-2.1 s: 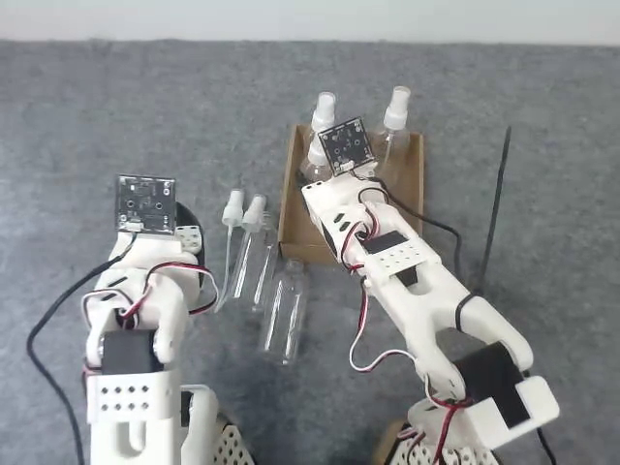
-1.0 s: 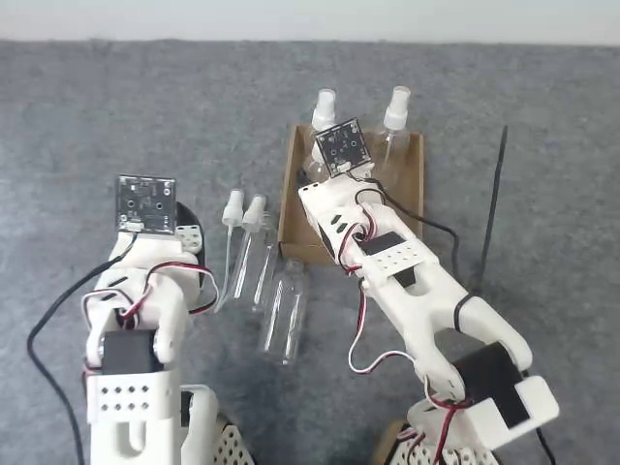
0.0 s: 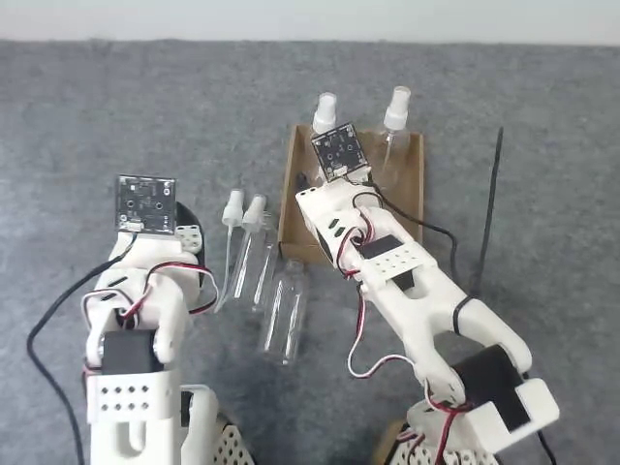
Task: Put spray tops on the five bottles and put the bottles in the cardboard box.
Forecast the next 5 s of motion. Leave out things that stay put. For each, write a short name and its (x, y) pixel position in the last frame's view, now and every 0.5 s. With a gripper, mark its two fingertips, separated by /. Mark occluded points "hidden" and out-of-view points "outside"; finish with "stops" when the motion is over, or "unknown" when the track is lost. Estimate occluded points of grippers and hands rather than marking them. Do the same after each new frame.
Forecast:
clear plastic bottle: (285, 313) (285, 313) (285, 313) (285, 313) (285, 313) hidden hidden hidden (529, 272) (541, 273) (542, 273)
left gripper: (165, 202)/(177, 202) (165, 202)/(177, 202) (165, 202)/(177, 202) (117, 197)/(130, 195) (64, 170)/(79, 168) (51, 155)/(67, 153) (63, 158)/(80, 156) (118, 170)/(138, 171) (172, 183)/(197, 186) (213, 190)/(242, 195) (222, 201)/(235, 204)
right gripper: (299, 173)/(344, 165) (298, 167)/(343, 158) (299, 159)/(350, 147) (278, 236)/(326, 226) (265, 303)/(306, 303) (266, 310)/(303, 314) (285, 306)/(318, 310) (379, 297)/(413, 301) (473, 288)/(509, 292) (520, 287)/(556, 293) (522, 285)/(557, 292)

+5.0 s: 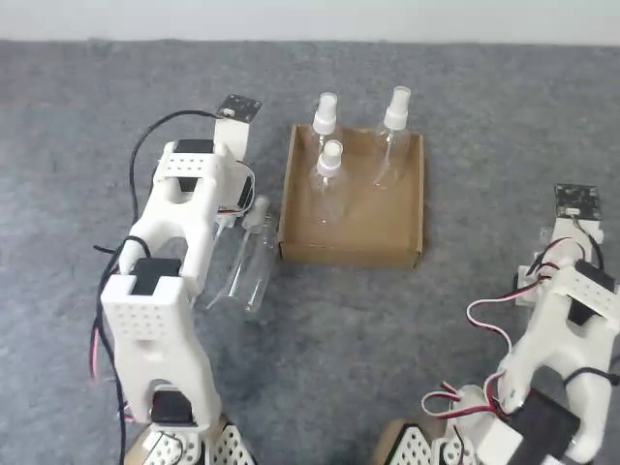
clear plastic bottle: (542, 273) (547, 277) (545, 281) hidden hidden hidden (548, 234) (397, 199) (299, 256) (293, 257) (297, 248)
white spray top with tube: (222, 228) (187, 215) (185, 231) (188, 258) (189, 258) (189, 260) (189, 260) (170, 184) (168, 143) (206, 134) (236, 163)
left gripper: (222, 201)/(235, 204) (186, 186)/(200, 189) (183, 199)/(197, 201) (185, 222)/(200, 224) (186, 222)/(201, 224) (187, 225)/(201, 227) (187, 225)/(201, 227) (154, 145)/(185, 142) (138, 106)/(172, 96) (178, 94)/(209, 85) (210, 129)/(240, 123)
right gripper: (522, 285)/(557, 292) (528, 289)/(563, 294) (527, 289)/(562, 292) (526, 273)/(560, 277) (518, 275)/(551, 280) (517, 269)/(550, 274) (526, 225)/(563, 225) (373, 215)/(418, 196) (273, 260)/(312, 231) (265, 260)/(305, 231) (269, 255)/(299, 220)

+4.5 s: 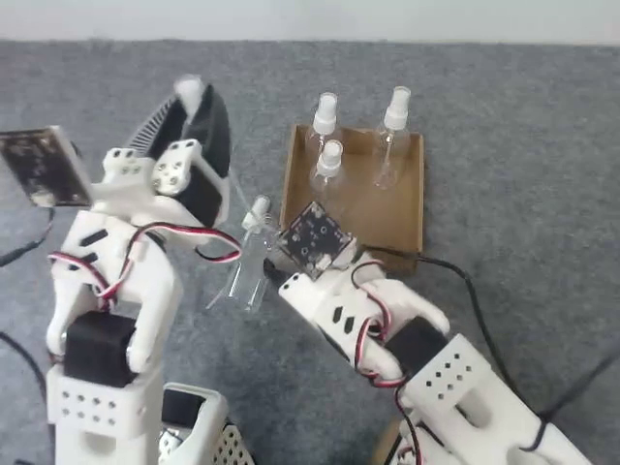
clear plastic bottle: (293, 257) (297, 248) (300, 240) (304, 237) (303, 239) (303, 238) (337, 215) (373, 190) (341, 205) (309, 220) (386, 194)
white spray top with tube: (206, 134) (236, 163) (265, 192) (281, 204) (287, 210) (290, 212) (329, 180) (372, 142) (338, 160) (304, 178) (387, 148)
left gripper: (178, 94)/(209, 85) (210, 129)/(240, 123) (242, 164)/(271, 161) (259, 173)/(292, 176) (237, 152)/(273, 157) (209, 150)/(246, 151) (201, 189)/(241, 189) (203, 231)/(248, 236) (224, 231)/(279, 252) (246, 232)/(309, 267) (191, 220)/(240, 228)
right gripper: (265, 260)/(305, 231) (269, 255)/(299, 220) (272, 251)/(293, 209) (274, 242)/(298, 203) (269, 234)/(302, 205) (268, 230)/(305, 206) (304, 195)/(348, 176) (344, 152)/(397, 140) (309, 173)/(362, 156) (274, 193)/(327, 171) (356, 149)/(408, 141)

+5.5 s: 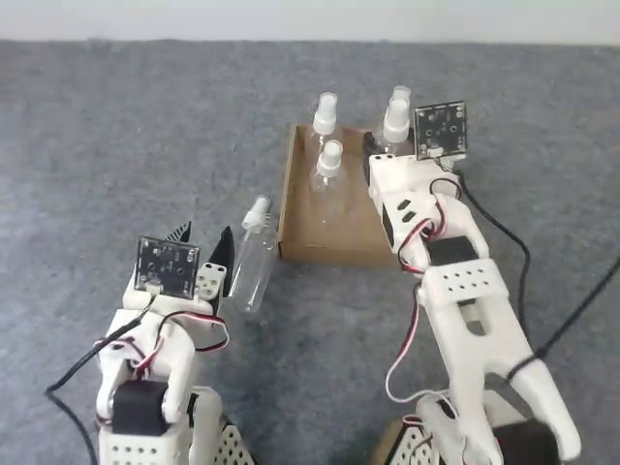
clear plastic bottle: (393, 178) (400, 180) (396, 184) (395, 191) (395, 191) (395, 191) (398, 192) stops
white spray top with tube: (395, 136) (404, 140) (400, 147) (399, 155) (399, 155) (399, 155) (403, 157) (406, 160) stops
right gripper: (367, 134)/(414, 133) (376, 138)/(420, 138) (375, 146)/(417, 145) (374, 154)/(417, 152) (374, 154)/(417, 152) (374, 154)/(417, 152) (376, 154)/(419, 153) (378, 155)/(422, 153) stops

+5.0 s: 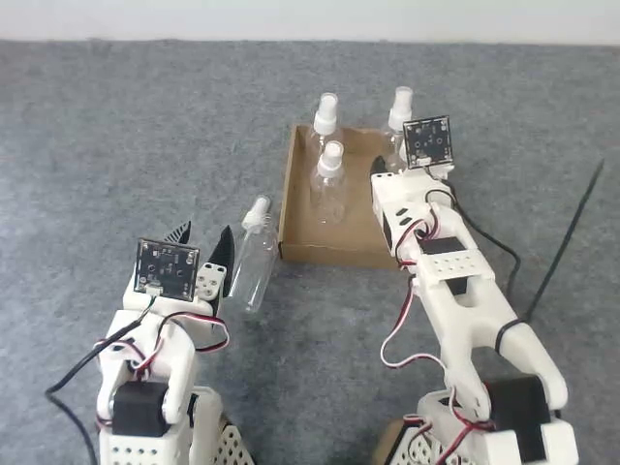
white spray top with tube: (408, 163) (402, 167) (398, 170) stops
clear plastic bottle: (253, 266) (253, 266) (253, 266) (253, 266) (253, 266) hidden hidden hidden (231, 260) (218, 246) (298, 225)
white spray top with tube: (247, 232) (247, 232) (247, 232) (247, 232) (247, 232) hidden hidden hidden (222, 222) stops
left gripper: (190, 220)/(229, 226) (190, 220)/(229, 226) (190, 220)/(229, 226) (185, 221)/(224, 225) (133, 212)/(168, 210) (22, 189)/(47, 179) outside outside outside (19, 188)/(56, 178) (118, 174)/(158, 173)
right gripper: (379, 156)/(426, 154) (373, 158)/(423, 155) (374, 150)/(424, 148) (378, 156)/(430, 153) (340, 209)/(391, 199) (244, 265)/(289, 254) (223, 277)/(267, 278) (218, 276)/(259, 279) (212, 277)/(247, 278) (208, 274)/(243, 259) (323, 281)/(367, 262)

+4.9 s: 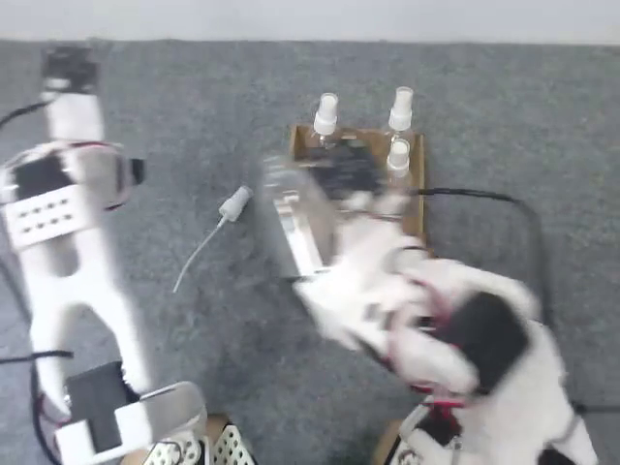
clear plastic bottle: (298, 225) hidden hidden hidden hidden hidden hidden hidden hidden hidden (302, 266)
white spray top with tube: (222, 222) (222, 222) (220, 222) (208, 220) (180, 211) hidden hidden hidden hidden (163, 223) (138, 139)
left gripper: (101, 172)/(141, 170) (189, 178)/(227, 187) (224, 186)/(251, 196) (219, 194)/(232, 200) (187, 187)/(201, 192) (184, 210)/(198, 214) (180, 233)/(194, 236) (182, 237)/(197, 240) (186, 236)/(201, 239) (163, 172)/(189, 171) (102, 105)/(135, 90)
right gripper: (291, 279)/(335, 258) (454, 287)/(494, 281) (506, 306)/(542, 303) (501, 313)/(536, 309) (502, 320)/(535, 311) (516, 312)/(549, 309) (531, 304)/(563, 307) (534, 298)/(566, 302) (534, 293)/(566, 297) (459, 203)/(498, 199) (279, 275)/(320, 245)

